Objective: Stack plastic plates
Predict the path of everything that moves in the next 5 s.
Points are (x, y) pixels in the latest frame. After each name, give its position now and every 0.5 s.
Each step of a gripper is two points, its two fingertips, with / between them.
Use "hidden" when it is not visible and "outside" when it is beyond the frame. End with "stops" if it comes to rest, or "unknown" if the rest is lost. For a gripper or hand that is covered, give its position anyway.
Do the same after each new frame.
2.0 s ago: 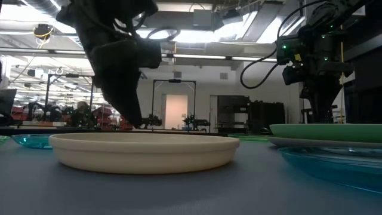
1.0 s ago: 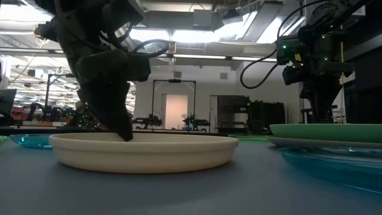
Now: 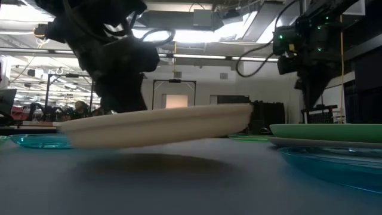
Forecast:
beige plastic plate: (156, 126) (203, 114) (203, 112) (205, 109) (205, 112) (207, 112) (211, 113) (216, 115) (227, 115) (252, 85) (301, 56)
robot's left gripper: (152, 128)/(152, 128) (175, 113)/(175, 113) (174, 111)/(174, 111) (176, 109)/(176, 109) (175, 109)/(176, 109) (176, 108)/(176, 108) (177, 109)/(178, 108) (176, 111)/(181, 108) (179, 103)/(185, 99) (183, 95)/(189, 90) (184, 92)/(189, 87)
robot's right gripper: (309, 108)/(307, 110) (264, 88)/(266, 93) (242, 74)/(245, 79) (234, 86)/(238, 90) (229, 96)/(234, 99) (229, 101)/(233, 103) (231, 102)/(231, 102) (231, 102)/(231, 102) (238, 107)/(238, 107) (250, 85)/(250, 85) (293, 70)/(293, 70)

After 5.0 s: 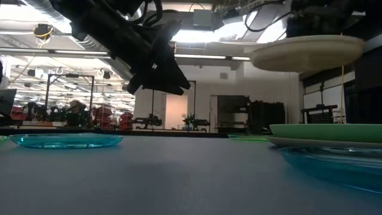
beige plastic plate: (306, 54) (340, 91) (346, 112) (346, 117) (346, 121) (346, 122) hidden hidden hidden hidden hidden
robot's right gripper: (296, 71)/(296, 71) (320, 94)/(320, 95) (324, 108)/(324, 108) (326, 115)/(326, 115) (329, 121)/(329, 121) (329, 121)/(329, 122) (327, 117)/(327, 118) (289, 86)/(291, 87) (266, 84)/(269, 86) (267, 111)/(271, 113) (266, 127)/(270, 128)

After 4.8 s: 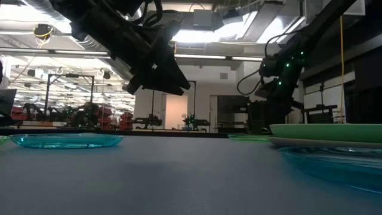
translucent green plate: (254, 138) (254, 138) (254, 138) (254, 138) (254, 138) (254, 138) (252, 138) (249, 135) (245, 131) (241, 127) (242, 97)
robot's right gripper: (267, 123)/(272, 125) (266, 132)/(270, 134) (266, 138)/(270, 139) (264, 137)/(269, 139) (264, 137)/(269, 139) (264, 137)/(269, 139) (266, 138)/(267, 138) (266, 138)/(266, 138) (255, 132)/(255, 132) (249, 126)/(249, 126) (245, 109)/(245, 109)

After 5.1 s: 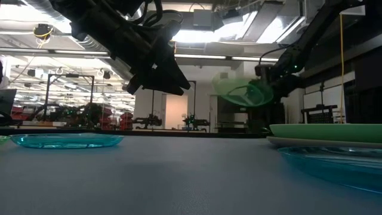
translucent green plate: (242, 90) (291, 93) (324, 109) (339, 119) (340, 121) (340, 121) hidden hidden hidden hidden hidden
robot's left gripper: (184, 93)/(189, 88) (184, 93)/(189, 88) (184, 93)/(189, 88) (184, 93)/(189, 88) (184, 93)/(189, 88) (184, 93)/(189, 88) (184, 93)/(189, 88) (193, 81)/(199, 76) (192, 75)/(197, 72) (159, 84)/(163, 82) (143, 90)/(142, 89)
robot's right gripper: (247, 105)/(247, 105) (285, 110)/(285, 110) (307, 109)/(307, 109) (313, 119)/(313, 119) (309, 120)/(309, 120) (310, 120)/(309, 121) (312, 119)/(309, 121) (310, 99)/(306, 102) (290, 75)/(288, 78) (287, 72)/(285, 75) (299, 82)/(296, 84)

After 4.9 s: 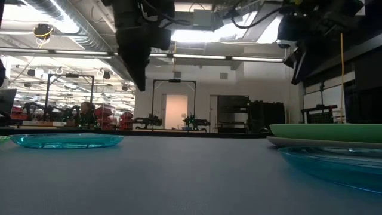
translucent teal plate: (67, 141) (67, 141) (67, 141) (67, 141) (67, 141) (67, 141) (74, 141) (108, 134) (157, 123) (206, 111) (223, 81)
robot's left gripper: (143, 90)/(143, 89) (142, 90)/(139, 88) (133, 102)/(128, 100) (108, 128)/(102, 127) (94, 138)/(88, 137) (91, 142)/(86, 141) (91, 142)/(90, 141) (117, 131)/(117, 131) (156, 119)/(156, 119) (178, 105)/(178, 105) (194, 82)/(194, 82)
robot's right gripper: (298, 81)/(294, 84) (304, 76)/(300, 79) (316, 67)/(309, 70) (312, 69)/(305, 72) (312, 69)/(305, 72) (312, 69)/(306, 72) (312, 69)/(306, 72) (291, 58)/(286, 61) (263, 48)/(261, 51) (247, 37)/(251, 42) (238, 46)/(243, 51)

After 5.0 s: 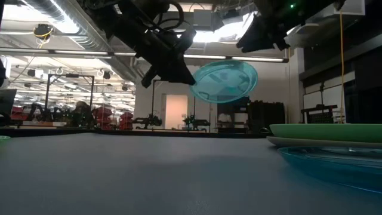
translucent teal plate: (223, 81) (227, 75) (227, 76) (226, 78) (241, 81) (267, 82) (292, 84) (336, 95) (349, 103) (352, 109) (351, 113)
robot's left gripper: (194, 82)/(194, 82) (197, 77)/(197, 77) (197, 78)/(197, 78) (196, 78)/(196, 78) (195, 79)/(198, 76) (196, 82)/(201, 77) stops
robot's right gripper: (238, 46)/(243, 51) (233, 60)/(238, 63) (232, 63)/(235, 65) (233, 64)/(233, 64) (233, 65)/(233, 65) (238, 68)/(238, 68) (279, 73)/(279, 73) (312, 84)/(312, 84) (319, 95)/(319, 95) (320, 105)/(320, 105) (321, 104)/(319, 108)

